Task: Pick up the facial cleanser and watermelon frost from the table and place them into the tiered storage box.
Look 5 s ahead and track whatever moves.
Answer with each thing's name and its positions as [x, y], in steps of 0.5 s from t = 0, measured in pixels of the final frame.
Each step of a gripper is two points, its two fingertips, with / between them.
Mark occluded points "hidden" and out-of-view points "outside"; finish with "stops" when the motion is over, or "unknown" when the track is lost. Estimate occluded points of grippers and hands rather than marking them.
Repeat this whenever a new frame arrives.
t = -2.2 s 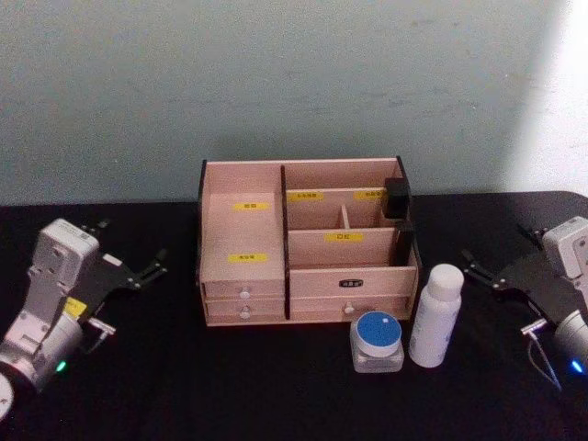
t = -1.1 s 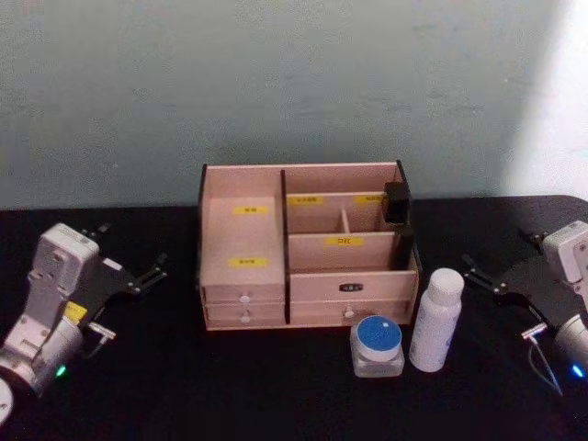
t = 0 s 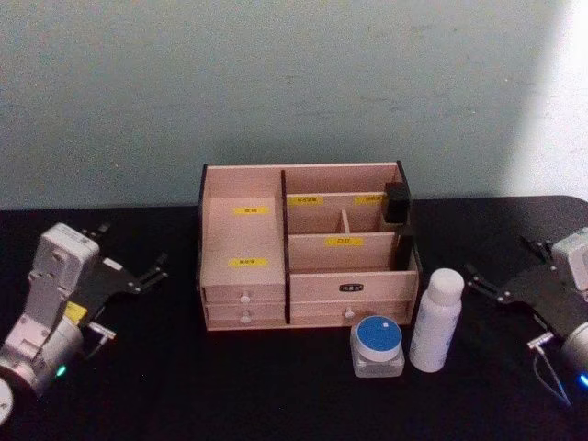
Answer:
white bottle: [435, 321] [435, 317] [435, 317] [435, 317] [435, 317] [435, 317] [435, 317] [440, 314] [441, 303] [433, 263] [405, 212]
robot's right gripper: [471, 262]/[524, 232] [485, 302]/[536, 269] [465, 349]/[507, 308] [437, 348]/[478, 311] [418, 331]/[459, 296] [412, 323]/[452, 289] [415, 321]/[449, 292] [420, 316]/[444, 296] [423, 310]/[447, 289] [418, 264]/[442, 243] [384, 207]/[408, 187]

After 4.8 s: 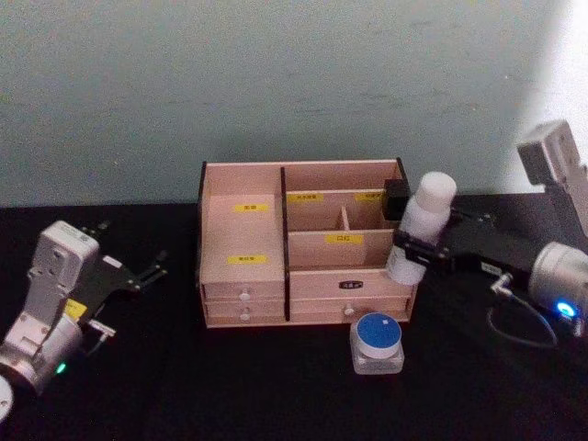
white bottle: [421, 229] [380, 186] [358, 181] [338, 178] [329, 177] [326, 183] [324, 197] [322, 202] [322, 203] stops
robot's right gripper: [400, 230]/[425, 209] [359, 183]/[384, 165] [326, 179]/[350, 162] [313, 176]/[338, 159] [310, 177]/[334, 161] [308, 186]/[332, 170] [306, 201]/[329, 186] [305, 203]/[329, 187] [302, 205]/[332, 186] [297, 209]/[337, 183] [299, 203]/[339, 176]

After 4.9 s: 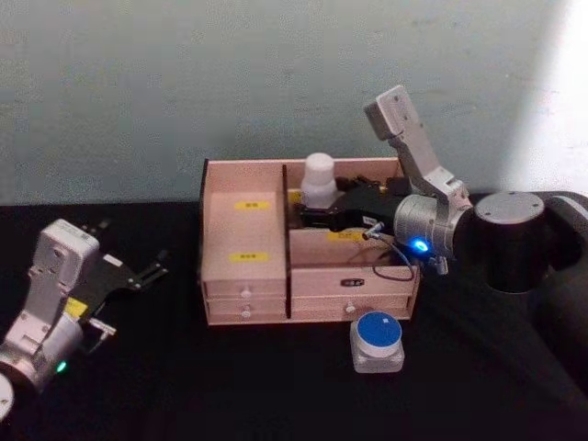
clear jar with blue lid: [377, 343] [377, 343] [377, 345] [377, 346] [377, 346] [377, 346] [377, 344] [377, 343] [378, 344] [380, 346] [377, 323]
robot's right gripper: [299, 206]/[339, 180] [310, 186]/[353, 159] [358, 236]/[399, 203] [385, 320]/[422, 282] [376, 342]/[412, 304] [367, 342]/[403, 305] [357, 343]/[392, 306] [356, 343]/[391, 306] [360, 337]/[386, 311] [361, 340]/[386, 313] [364, 326]/[388, 297]

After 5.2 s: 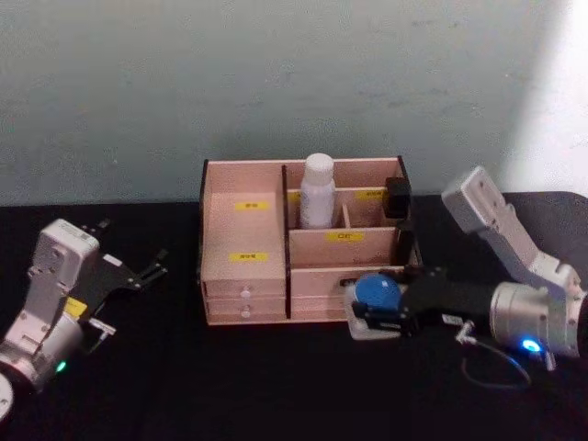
clear jar with blue lid: [375, 307] [338, 262] [304, 238] [277, 223] [259, 221] [255, 228] stops
robot's right gripper: [357, 303]/[381, 273] [320, 254]/[346, 226] [284, 230]/[311, 204] [256, 211]/[282, 186] [238, 210]/[265, 186] [236, 219]/[263, 196] [235, 220]/[265, 194] [232, 224]/[269, 192] [238, 216]/[276, 184] [272, 240]/[307, 203] [342, 239]/[381, 202]

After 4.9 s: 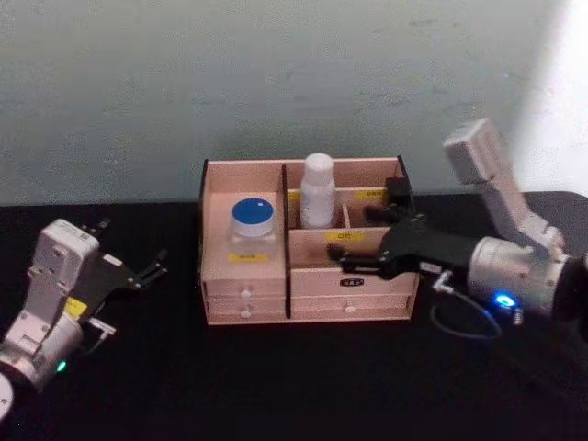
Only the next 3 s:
robot's right gripper: [331, 247]/[368, 209] [409, 174]/[461, 151] [441, 177]/[498, 160] [432, 205]/[487, 190] [428, 214]/[482, 198] stops

